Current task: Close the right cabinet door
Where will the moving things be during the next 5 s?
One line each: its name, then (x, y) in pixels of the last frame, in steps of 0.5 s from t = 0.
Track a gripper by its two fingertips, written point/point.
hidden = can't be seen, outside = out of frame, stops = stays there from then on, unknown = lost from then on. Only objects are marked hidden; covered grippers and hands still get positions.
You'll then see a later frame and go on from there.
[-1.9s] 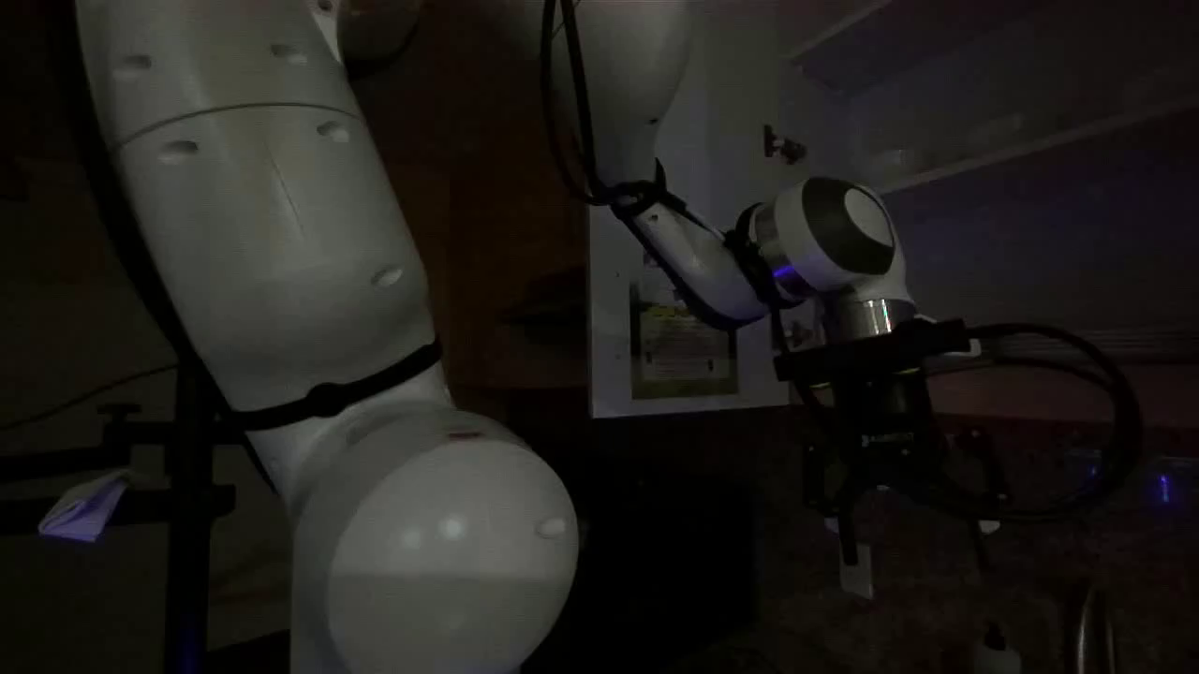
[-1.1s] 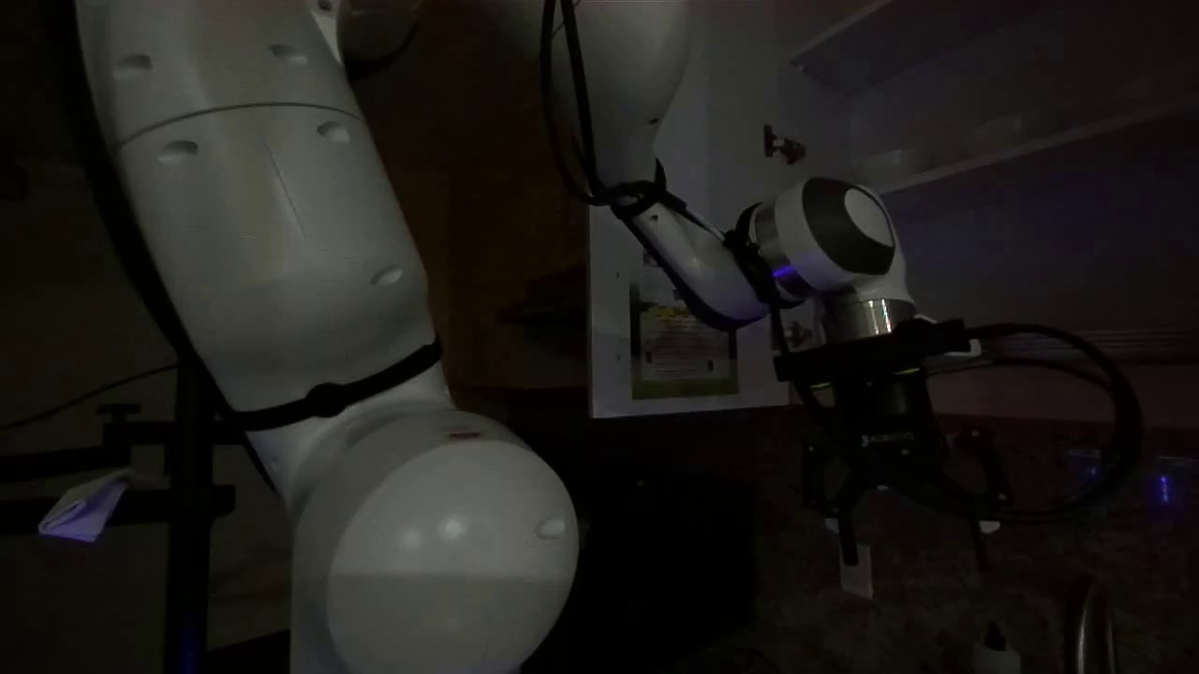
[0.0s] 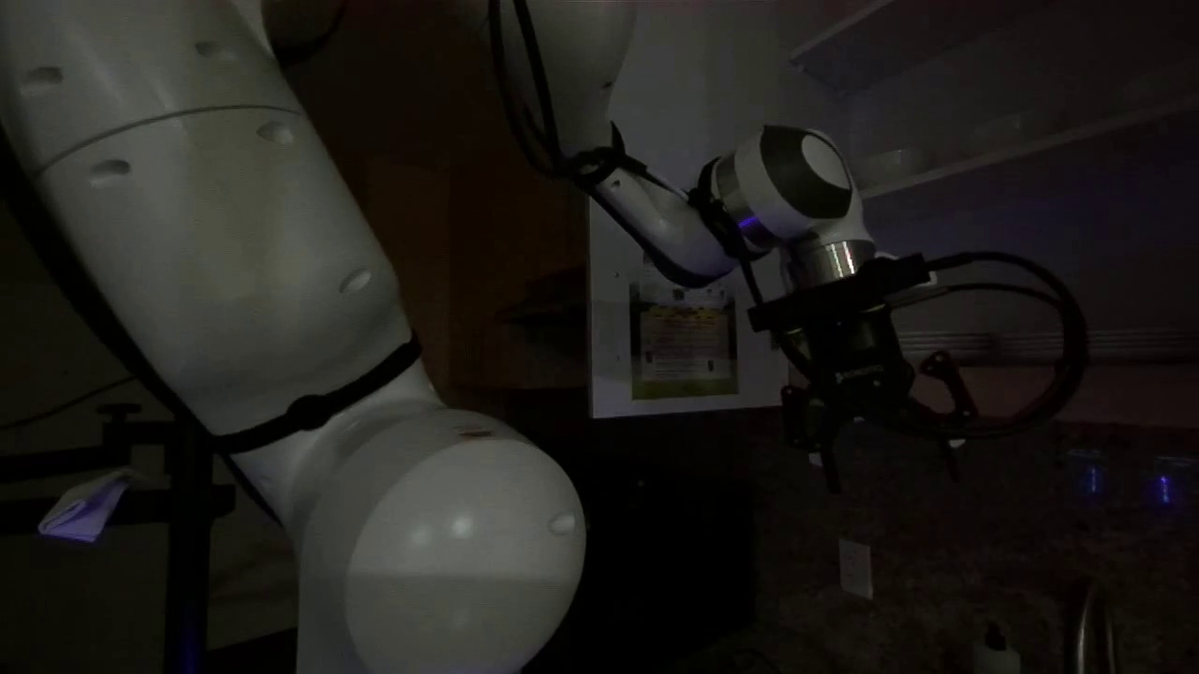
gripper: (952, 482)/(843, 494) (943, 379)/(840, 408) (945, 303)/(850, 340) (970, 237)/(881, 279) (1021, 168)/(930, 217) (1079, 112)/(981, 176) (1103, 103)/(1009, 163) (1136, 58)/(1051, 123) (1114, 71)/(1037, 131) (1113, 72)/(1036, 131) (1073, 97)/(1012, 148)

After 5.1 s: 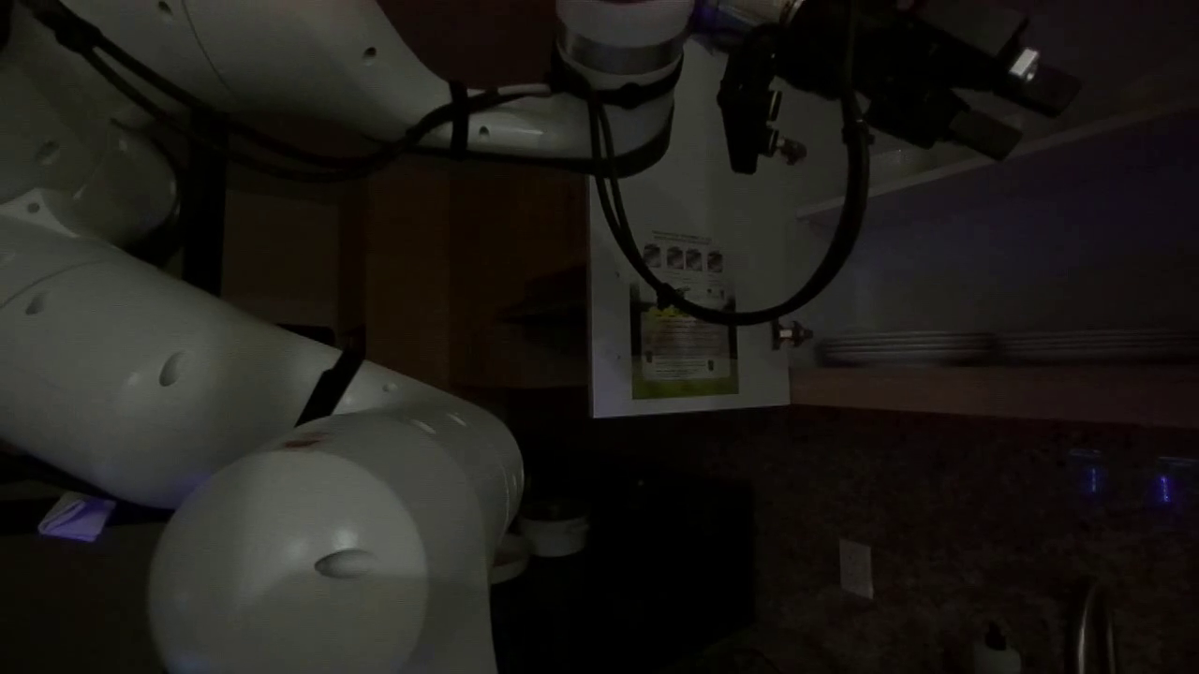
gripper: (1069, 103)/(1016, 146) (1109, 100)/(1087, 117) (1119, 117)/(1110, 123) (1126, 109)/(1117, 115) outside outside outside outside outside outside outside

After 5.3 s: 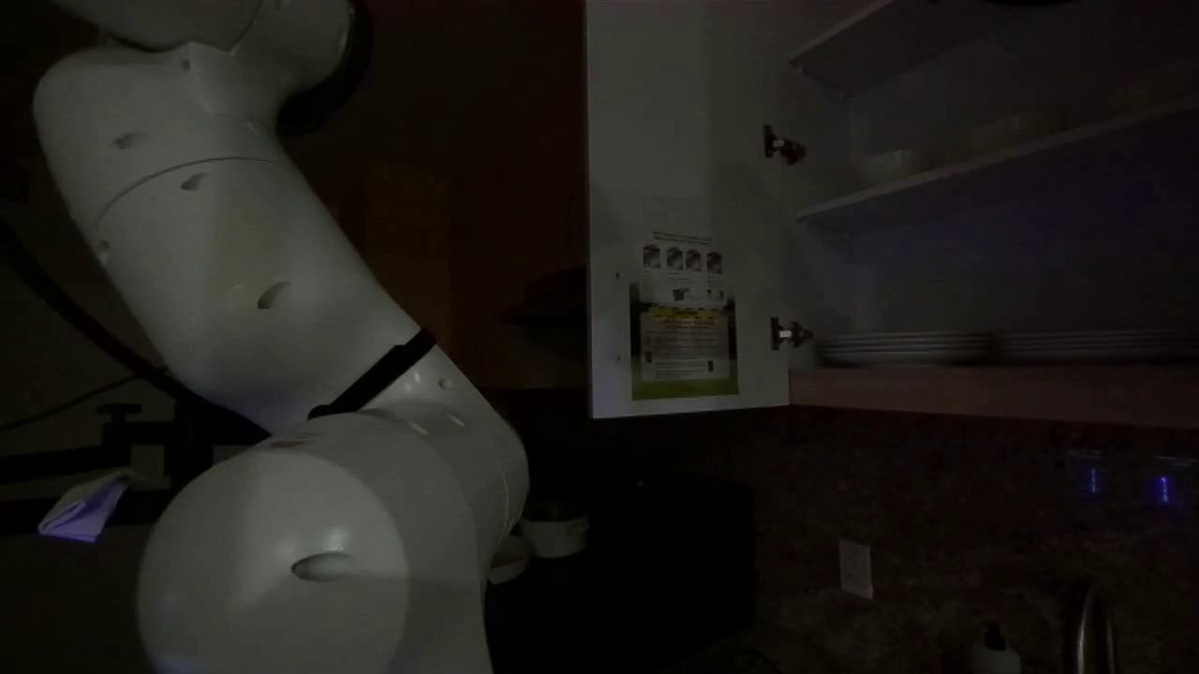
wooden cabinet door with metal handle: hidden hidden hidden hidden hidden hidden hidden hidden (1158, 225) (1143, 222) (1132, 220)
gripper: outside outside outside outside outside outside outside outside outside (1067, 8)/(1061, 10) (1049, 36)/(1043, 36)

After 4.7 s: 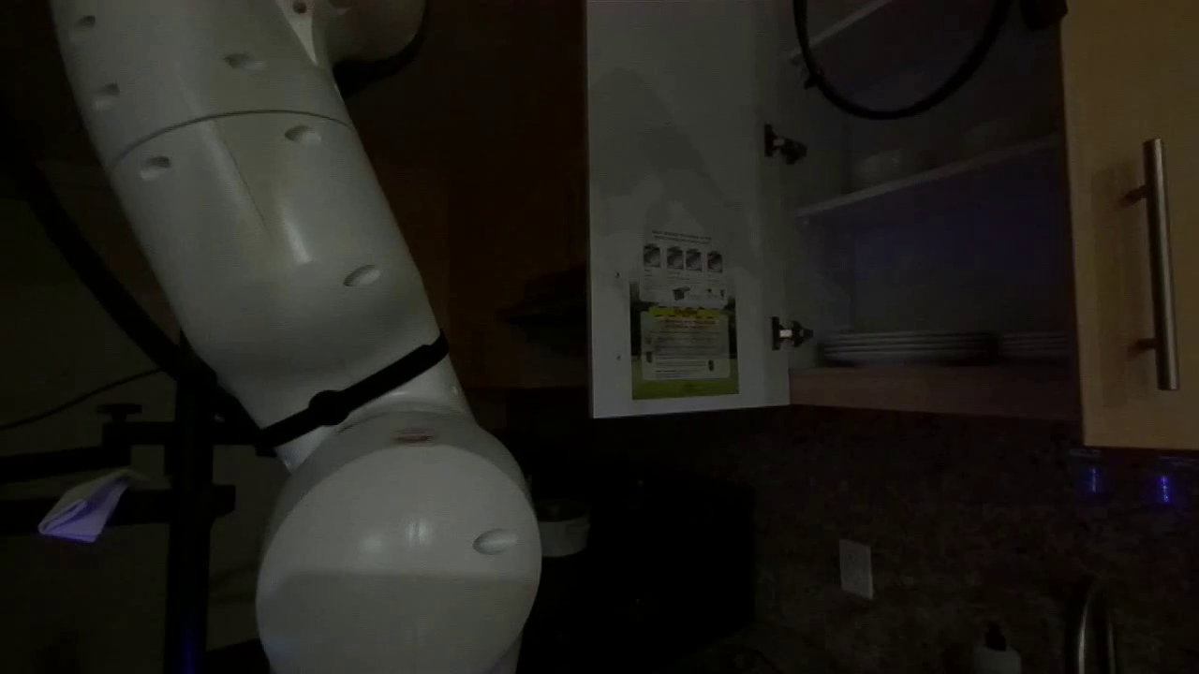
gripper: (1057, 24)/(1051, 25) (1048, 36)/(1044, 36) outside outside (1157, 4)/(1151, 5) (1172, 32)/(1165, 35) (1124, 97)/(1116, 101) (1129, 180)/(1120, 184) (1131, 272)/(1121, 275) (1094, 328)/(1084, 330) (1074, 352)/(1063, 352)

